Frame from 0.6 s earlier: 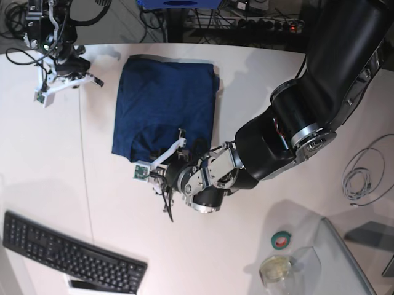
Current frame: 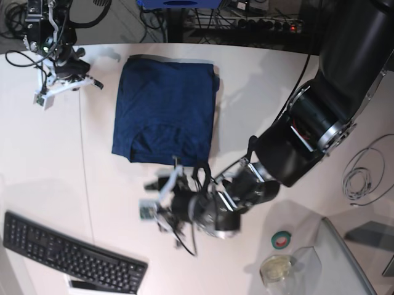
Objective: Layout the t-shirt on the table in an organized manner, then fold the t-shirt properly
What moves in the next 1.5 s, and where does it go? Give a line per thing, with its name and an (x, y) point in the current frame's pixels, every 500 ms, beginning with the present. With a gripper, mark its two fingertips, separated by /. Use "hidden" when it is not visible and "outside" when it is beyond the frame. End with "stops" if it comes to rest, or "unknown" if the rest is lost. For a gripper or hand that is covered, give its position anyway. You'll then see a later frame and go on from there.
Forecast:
robot's left gripper: (151, 204)/(151, 187) (240, 176)/(240, 176) (303, 89)/(302, 89) (323, 17)/(323, 17)
robot's right gripper: (74, 91)/(74, 90) (48, 83)/(48, 82) (22, 48)/(22, 48) outside

